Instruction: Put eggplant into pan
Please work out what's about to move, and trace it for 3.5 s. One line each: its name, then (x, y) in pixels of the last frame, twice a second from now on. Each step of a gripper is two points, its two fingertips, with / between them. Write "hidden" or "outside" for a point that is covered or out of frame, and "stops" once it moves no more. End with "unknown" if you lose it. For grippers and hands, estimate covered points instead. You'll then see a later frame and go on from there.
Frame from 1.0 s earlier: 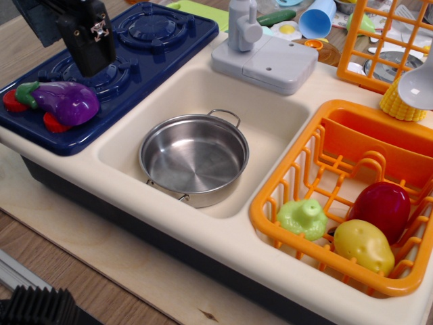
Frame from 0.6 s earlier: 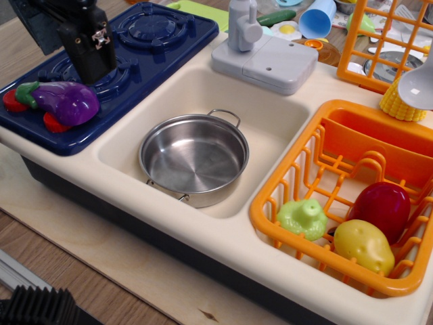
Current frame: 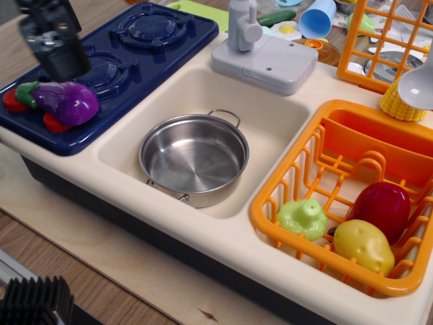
purple toy eggplant: (62, 102) (62, 102) (61, 102) (62, 100) (65, 100) (100, 61) (166, 60) (202, 164)
black robot gripper: (73, 76)/(72, 32) (59, 95)/(75, 49) (69, 130)/(83, 80) (75, 132)/(89, 83) (83, 129)/(92, 85) (120, 91)/(127, 49) (191, 91)/(194, 50) (212, 112)/(208, 64)

